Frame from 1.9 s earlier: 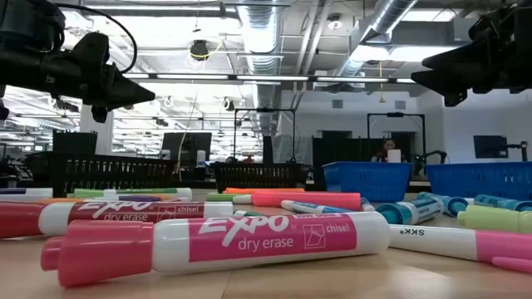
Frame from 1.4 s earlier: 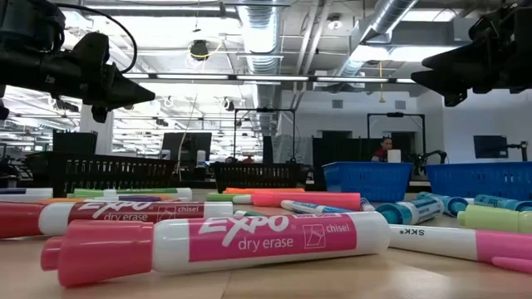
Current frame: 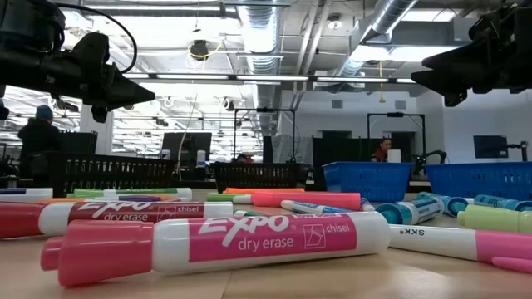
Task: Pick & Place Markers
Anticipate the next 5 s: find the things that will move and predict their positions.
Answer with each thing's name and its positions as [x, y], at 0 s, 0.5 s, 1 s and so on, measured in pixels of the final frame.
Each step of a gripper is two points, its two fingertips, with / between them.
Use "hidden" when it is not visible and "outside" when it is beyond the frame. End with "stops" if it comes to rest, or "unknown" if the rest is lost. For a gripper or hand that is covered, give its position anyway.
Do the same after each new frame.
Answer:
robot's left gripper: [154, 97]/[154, 97] [154, 97]/[154, 97] [154, 97]/[154, 97] [154, 97]/[154, 97] [155, 82]/[155, 82] [156, 71]/[156, 66] [186, 54]/[185, 46] [217, 58]/[215, 49] [216, 79]/[214, 70] [239, 153]/[241, 150] [240, 186]/[242, 185]
robot's right gripper: [420, 66]/[410, 79] [420, 66]/[410, 79] [420, 66]/[410, 79] [420, 66]/[410, 79] [420, 61]/[410, 75] [423, 31]/[412, 50] [425, 23]/[413, 43] outside/[412, 12] [343, 34]/[336, 53] [310, 91]/[306, 101] [310, 93]/[306, 103]

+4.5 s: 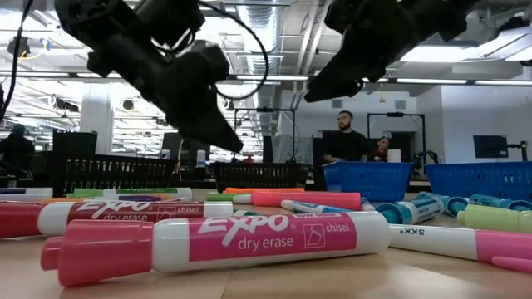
orange highlighter: [264, 193] [264, 193] [264, 193] [264, 193] [263, 193] [261, 168] [160, 125] [135, 147] [110, 169] [90, 186] [90, 186]
large black basket: [101, 174] [101, 174] [99, 174] [94, 174] [89, 174] stops
robot's left gripper: [239, 153]/[241, 150] [240, 186]/[242, 185] [240, 185]/[242, 185] [236, 188]/[238, 188] [242, 207]/[244, 208] [247, 170]/[248, 170] [143, 126]/[143, 124] [78, 142]/[80, 141] [96, 156]/[98, 155] [136, 129]/[137, 125] [171, 90]/[172, 83]
robot's right gripper: [310, 91]/[306, 101] [310, 93]/[306, 103] [311, 93]/[307, 103] [311, 94]/[307, 103] [311, 94]/[307, 103] [312, 95]/[307, 104] [312, 95]/[307, 104] [312, 95]/[307, 104] [312, 95]/[307, 104] [306, 108]/[302, 116] [312, 158]/[308, 163]

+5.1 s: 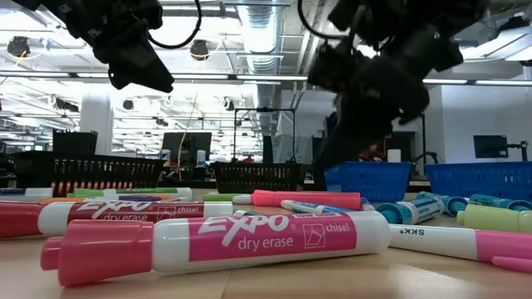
pink highlighter: [306, 200] [299, 188] [263, 127] [249, 116] [236, 105] [230, 95] [230, 96] [230, 99] [216, 101] [152, 113] [123, 149]
robot's left gripper: [172, 90]/[172, 84] [172, 90]/[173, 83] [184, 82]/[184, 76] [208, 100]/[207, 96] [218, 86]/[215, 79] [220, 102]/[218, 98] [231, 96]/[230, 92] [231, 95]/[230, 93] [219, 104]/[219, 103] [135, 109]/[135, 106] [102, 148]/[102, 147]
robot's right gripper: [317, 175]/[312, 177] [317, 208]/[315, 207] [270, 133]/[268, 134] [251, 124]/[251, 124] [241, 110]/[242, 111] [236, 100]/[237, 101] [238, 104]/[239, 105] [238, 104]/[239, 105] [242, 111]/[244, 113] [244, 115]/[248, 118] [244, 115]/[247, 118]

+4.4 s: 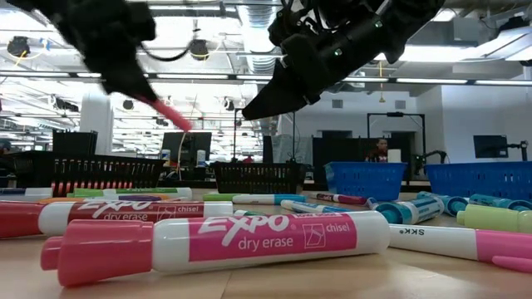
pink highlighter: [158, 105] [129, 142] [100, 178] [94, 186] stops
blue highlighter: [442, 203] [442, 203] [442, 203] [442, 203] [442, 203] [445, 204] [449, 204] [452, 204] [467, 204] [476, 204] [399, 173]
robot's left gripper: [155, 105]/[155, 102] [106, 136]/[107, 134] [115, 156]/[118, 155] [139, 144]/[141, 142] [178, 111]/[179, 107] stops
robot's right gripper: [244, 115]/[247, 118] [244, 115]/[247, 118] [244, 115]/[247, 118] [244, 115]/[247, 117] [283, 117]/[280, 120] [385, 153]/[390, 154] [419, 181]/[431, 179] [420, 194]/[431, 193] [420, 196]/[432, 195] [426, 220]/[435, 218] [368, 180]/[370, 181]

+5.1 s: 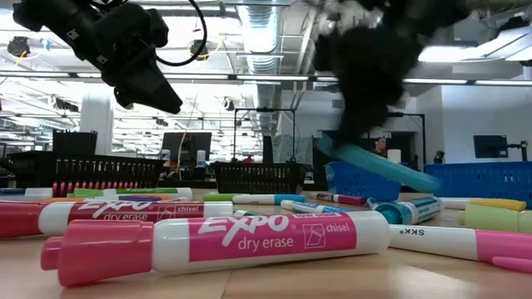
blue highlighter: [379, 165] [302, 130] [224, 95] [204, 81] [201, 83] [161, 92] [113, 121] [101, 145] [100, 167] [98, 185] [98, 185]
robot's left gripper: [179, 111]/[180, 106] [182, 107]/[183, 102] [202, 83]/[200, 77] [218, 96]/[217, 89] [222, 91]/[222, 89] [183, 115]/[183, 111] [105, 143]/[106, 141] [107, 170]/[108, 169] [117, 153]/[118, 150] [113, 167]/[114, 165] [116, 165]/[117, 162]
robot's right gripper: [323, 149]/[325, 151] [223, 34]/[226, 39] [197, 52]/[200, 57] [191, 47]/[194, 52] [191, 49]/[195, 55] [193, 65]/[201, 75] [196, 81]/[204, 89] [196, 84]/[204, 93] [237, 53]/[238, 65] [394, 122]/[379, 130] outside

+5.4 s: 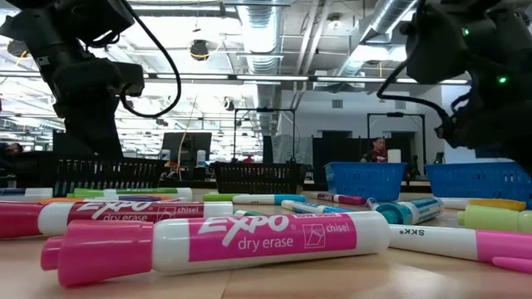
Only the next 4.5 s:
blue highlighter: hidden hidden hidden hidden hidden [464, 176] [314, 105] [220, 49] [201, 57] [200, 63]
white marker with yellow cap: [477, 203] [477, 203] [477, 203] [477, 203] [473, 204] [465, 204] [458, 204] stops
robot's left gripper: [118, 164]/[120, 160] [123, 161]/[124, 158] [127, 159]/[129, 155] [153, 128]/[153, 122] [159, 100]/[159, 92] [168, 89]/[169, 81] [185, 64]/[184, 57] [197, 66]/[195, 58] [203, 58]/[201, 49] [201, 61]/[198, 52]
robot's right gripper: outside outside outside outside outside outside [310, 120]/[314, 124] [207, 58]/[209, 65] [185, 63]/[187, 69] [187, 74]/[190, 80]

